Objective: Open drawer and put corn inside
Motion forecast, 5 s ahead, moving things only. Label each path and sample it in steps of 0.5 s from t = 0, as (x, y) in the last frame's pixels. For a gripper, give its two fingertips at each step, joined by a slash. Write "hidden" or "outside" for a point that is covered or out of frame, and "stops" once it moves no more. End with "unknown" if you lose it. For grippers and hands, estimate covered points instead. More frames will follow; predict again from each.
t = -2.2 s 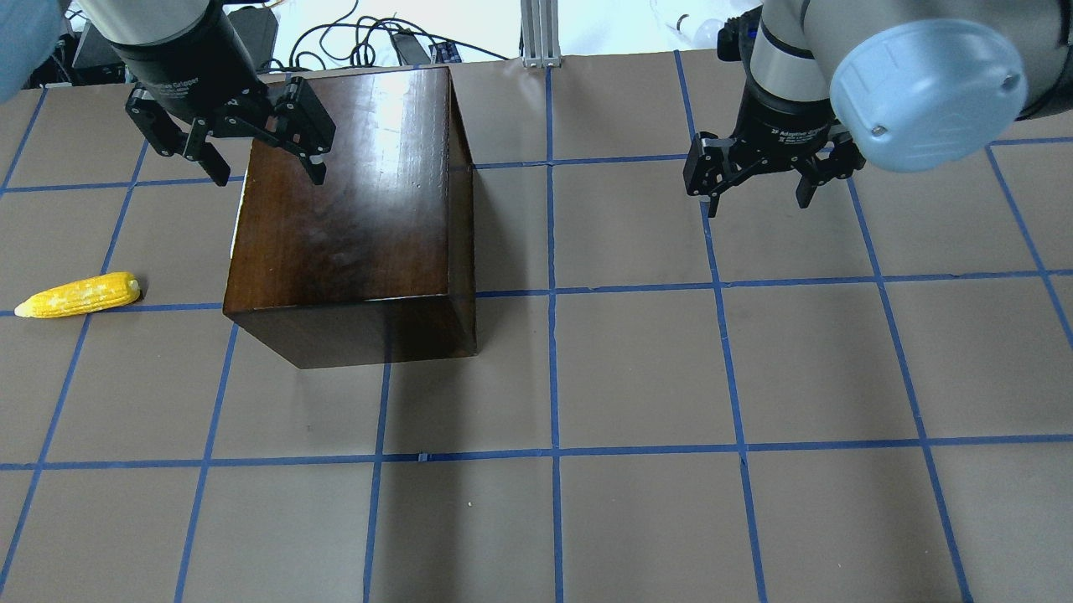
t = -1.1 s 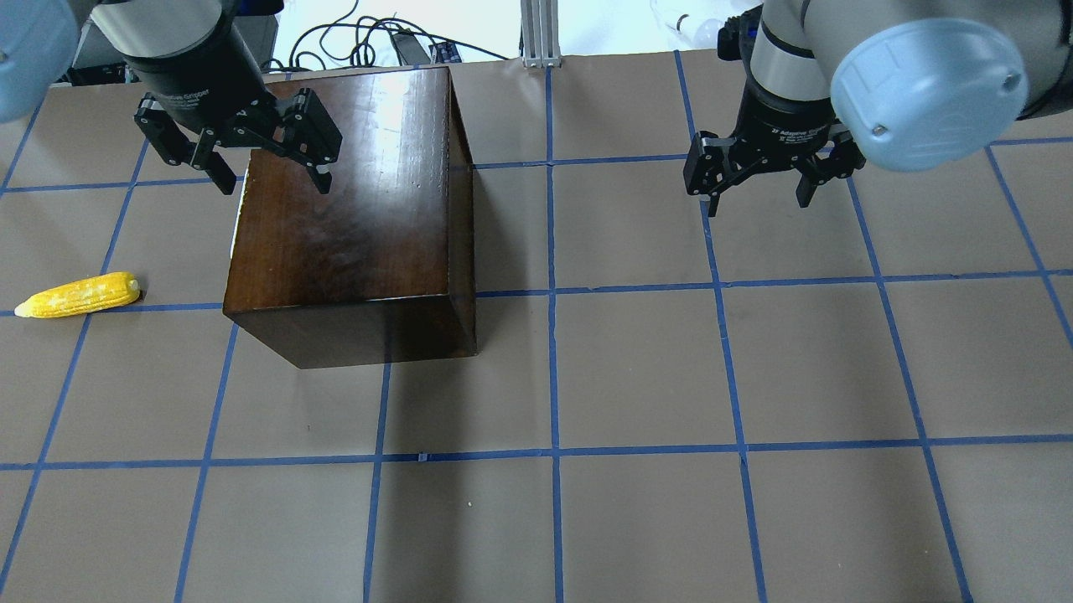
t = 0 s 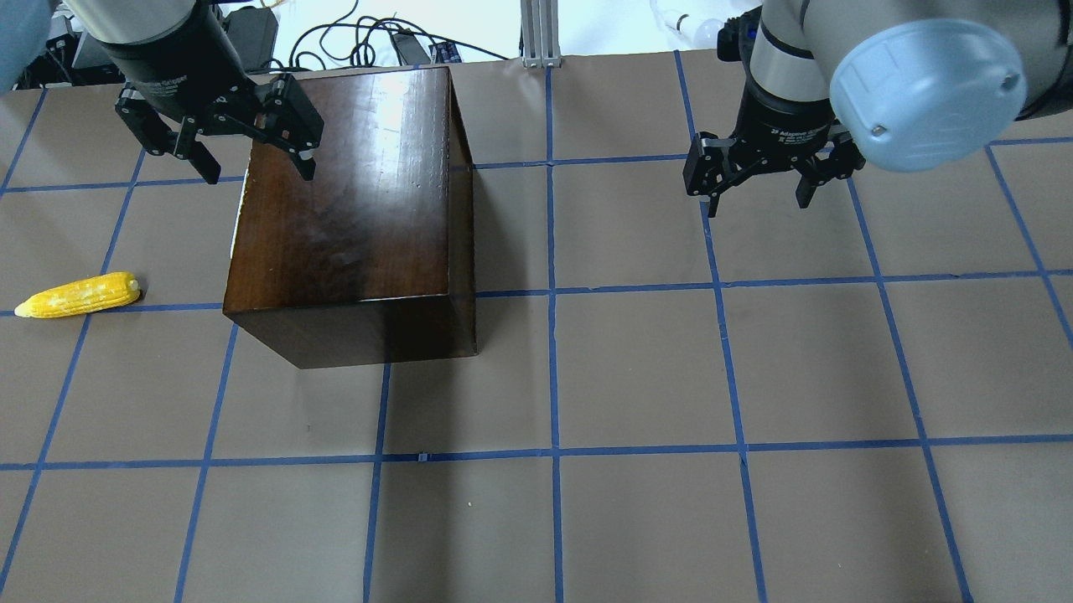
robot's left gripper: (216, 174)/(301, 167) (171, 173)/(247, 158) (144, 187)/(207, 170) (157, 200)/(212, 181) (171, 208)/(221, 189) (183, 217)/(230, 198) (190, 226)/(236, 206) (203, 231)/(247, 210) (208, 235)/(251, 214) stops

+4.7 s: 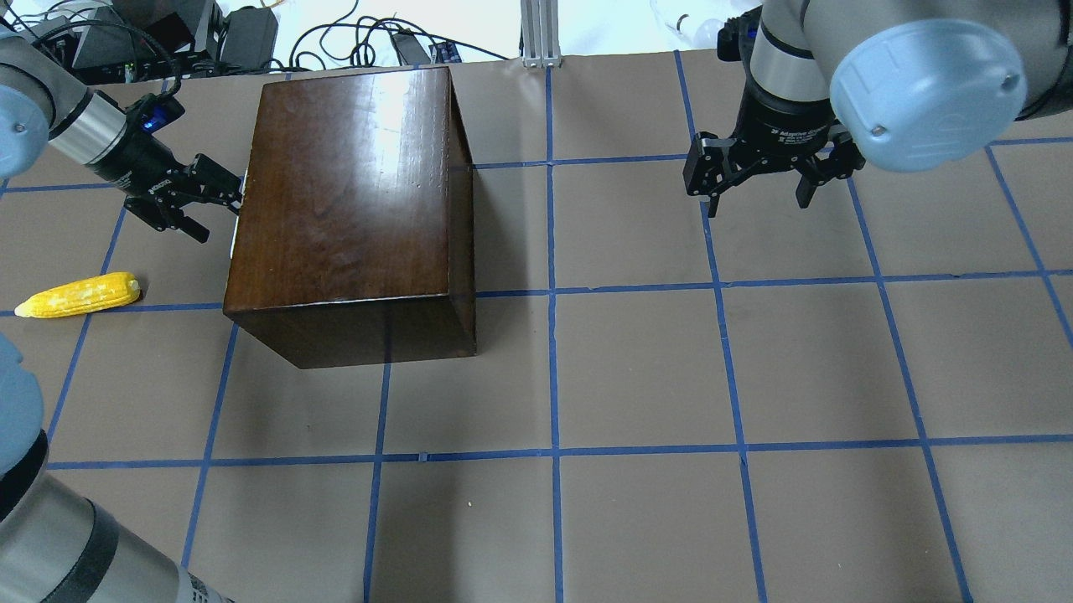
wooden drawer: (339, 219) (339, 219) (338, 219) (332, 219) (326, 219) (319, 220) (302, 221) (289, 221) (265, 223) (257, 224) (252, 224)
robot's left gripper: (211, 238)/(254, 219) (213, 239)/(256, 221) (215, 241)/(257, 223) (210, 237)/(253, 219) (201, 238)/(244, 221) (192, 240)/(236, 223) (176, 242)/(221, 225) (158, 245)/(203, 228) (138, 247)/(183, 228) (127, 250)/(172, 232) (121, 252)/(166, 233)

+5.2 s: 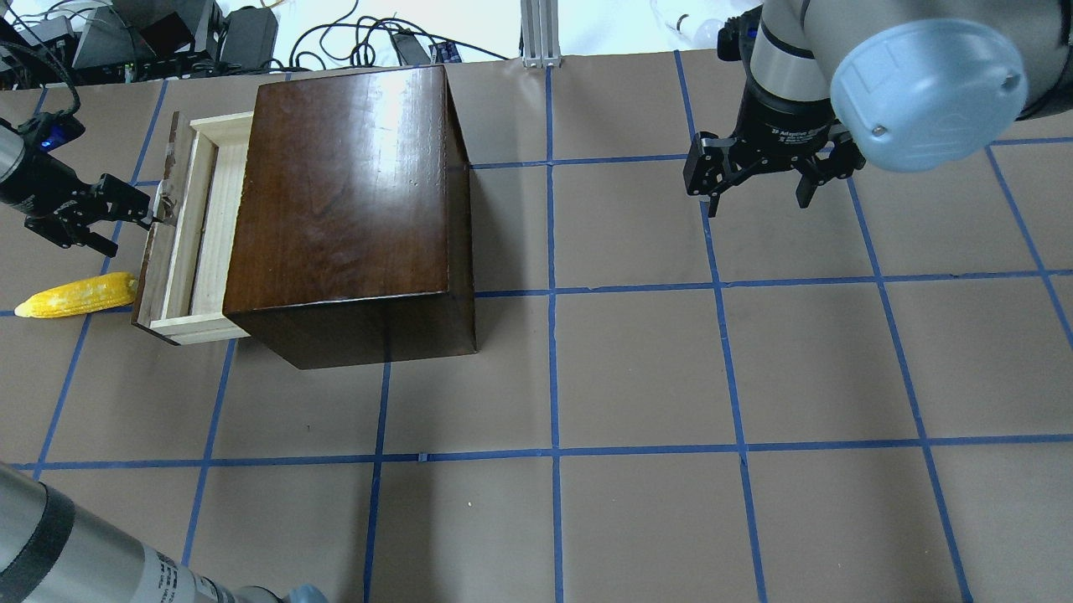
robot's left gripper: (119, 252)/(165, 233) (116, 247)/(162, 228) (105, 236)/(152, 217) (59, 232)/(113, 224) (25, 248)/(73, 264) outside/(20, 298) (13, 245)/(19, 293) (70, 253)/(65, 305) (84, 266)/(77, 317) (95, 274)/(87, 323) (97, 278)/(91, 318)

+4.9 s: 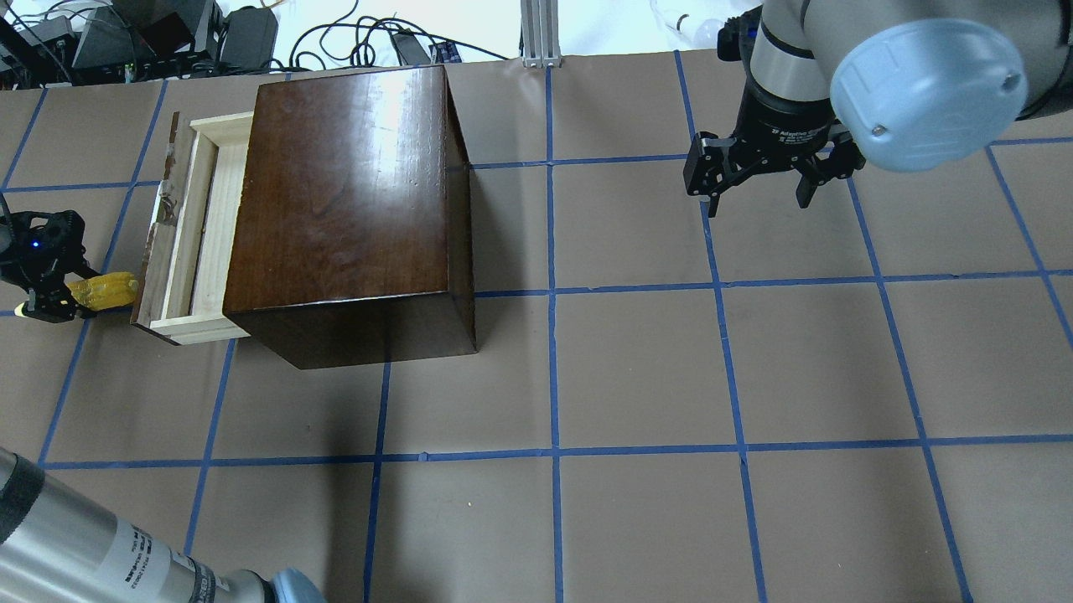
yellow corn cob: (79, 296) (76, 291) (61, 278) (68, 236) (75, 194) (84, 155) (122, 166) (160, 178) (191, 192) (206, 210) (219, 226)
robot's left gripper: (97, 275)/(90, 320) (95, 285)/(93, 304) (80, 274)/(80, 293) (49, 245)/(50, 259) (50, 181)/(56, 194) (93, 144)/(107, 154) (135, 146)/(153, 150) (165, 157)/(183, 157) (189, 178)/(208, 175) (198, 189)/(217, 186) (185, 193)/(232, 187)

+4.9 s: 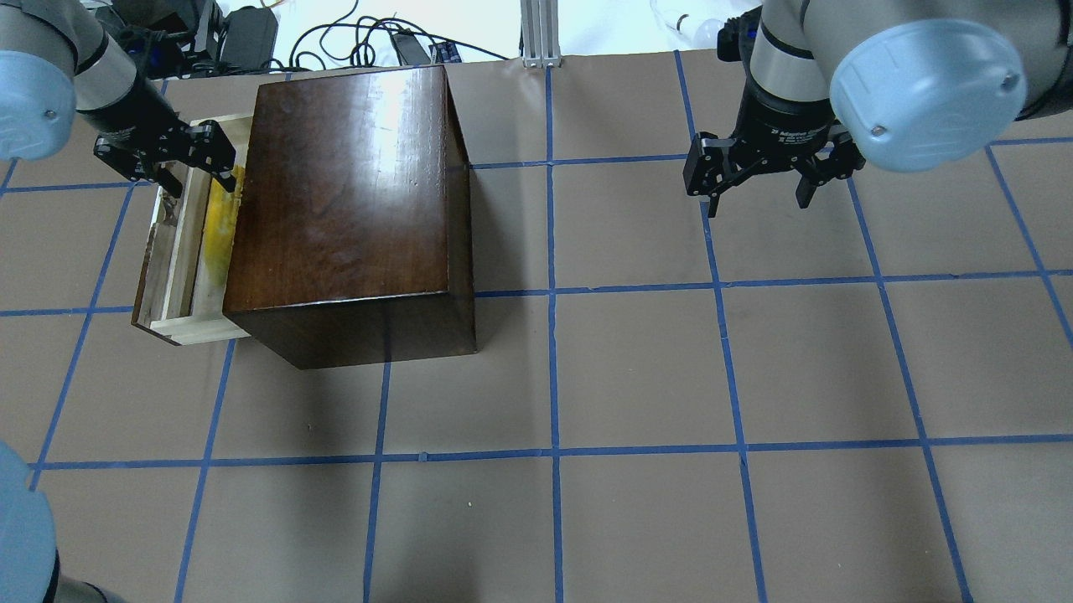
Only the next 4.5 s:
robot's left gripper: (187, 194)/(231, 188) (165, 181)/(230, 174) (177, 163)/(247, 156) (217, 164)/(295, 157) (239, 180)/(325, 180) (243, 195)/(330, 190) (228, 191)/(317, 188) (214, 189)/(305, 187) stops

